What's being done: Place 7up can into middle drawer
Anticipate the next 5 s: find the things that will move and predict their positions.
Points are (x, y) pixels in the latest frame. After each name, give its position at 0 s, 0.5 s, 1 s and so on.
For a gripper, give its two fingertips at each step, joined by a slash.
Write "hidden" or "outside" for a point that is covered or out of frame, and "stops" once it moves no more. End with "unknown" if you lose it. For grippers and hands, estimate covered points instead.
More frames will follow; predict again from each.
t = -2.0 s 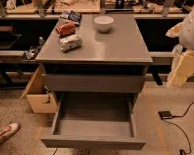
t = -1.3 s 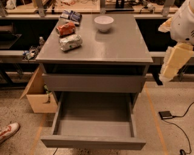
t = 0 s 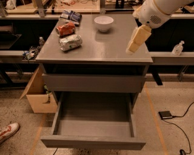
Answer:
robot gripper with yellow fingers: (129, 53)/(128, 49) (122, 52)/(121, 48) (113, 49)/(113, 45) (104, 47)/(104, 42) (96, 45)/(96, 40) (89, 43)/(88, 38) (82, 43)/(82, 38) (78, 45)/(78, 38) (74, 46)/(74, 39) (72, 48)/(72, 40) (71, 50)/(70, 41)

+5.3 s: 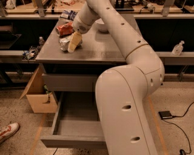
silver 7up can: (71, 42) (70, 43) (69, 44) (69, 43) (70, 42) (76, 39) (78, 45) (79, 49) (82, 61) (85, 76) (86, 88)
robot gripper with yellow fingers: (70, 51)/(69, 41) (69, 50)/(68, 42) (67, 48)/(66, 43) (68, 48)/(67, 42) (69, 46)/(68, 41) (75, 43)/(73, 37) (77, 49)/(75, 43) (78, 53)/(76, 47) (81, 66)/(79, 59) (84, 81)/(83, 74) (86, 92)/(84, 86)

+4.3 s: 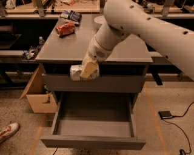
silver 7up can: (85, 72) (86, 84) (87, 96) (90, 104) (94, 107) (95, 107) (96, 107) (97, 108) (98, 110) (97, 110) (96, 111)
robot gripper with yellow fingers: (84, 77)/(82, 71) (85, 89)/(84, 82) (87, 100)/(85, 94) (89, 109)/(88, 103) (93, 111)/(92, 105) (94, 111)/(93, 105) (94, 112)/(94, 106) (95, 112)/(94, 107) (95, 113)/(95, 107) (95, 114)/(95, 108) (94, 114)/(95, 109)

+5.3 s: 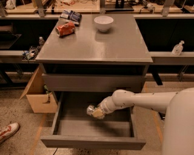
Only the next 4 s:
silver 7up can: (96, 112) (96, 114) (96, 115) (96, 116) (95, 117) (95, 117) (96, 117) (97, 119) (97, 120)
robot gripper with yellow fingers: (94, 115)/(94, 110) (94, 117)/(94, 111) (94, 118)/(95, 113) (94, 119)/(94, 114) (94, 120)/(94, 114) (94, 120)/(94, 114) (94, 120)/(95, 114) (99, 120)/(100, 114) (104, 120)/(105, 114)

